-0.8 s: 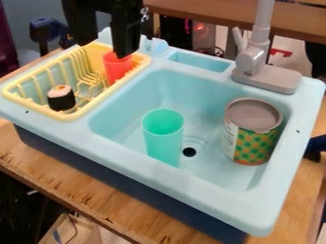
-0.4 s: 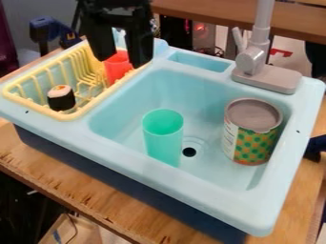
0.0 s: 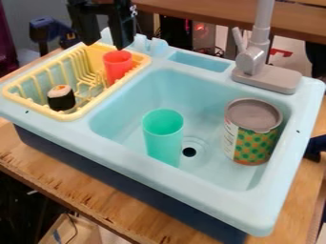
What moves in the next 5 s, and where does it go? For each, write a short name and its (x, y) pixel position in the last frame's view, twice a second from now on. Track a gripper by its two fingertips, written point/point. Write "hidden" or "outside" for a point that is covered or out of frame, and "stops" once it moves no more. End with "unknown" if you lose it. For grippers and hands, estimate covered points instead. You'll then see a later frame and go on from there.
red plastic cup: (119, 69) (119, 69) (119, 69) (119, 69) (119, 69) (117, 70) (115, 71) (112, 55) (116, 48) (131, 70) (153, 87)
black robot gripper: (89, 44)/(122, 49) (103, 43)/(134, 51) (113, 49)/(144, 58) (121, 61)/(151, 70) (123, 66)/(143, 74) (122, 66)/(134, 72) (120, 65)/(127, 69) (117, 47)/(124, 51) (121, 40)/(128, 43) (137, 65)/(144, 68) (159, 85)/(166, 89)

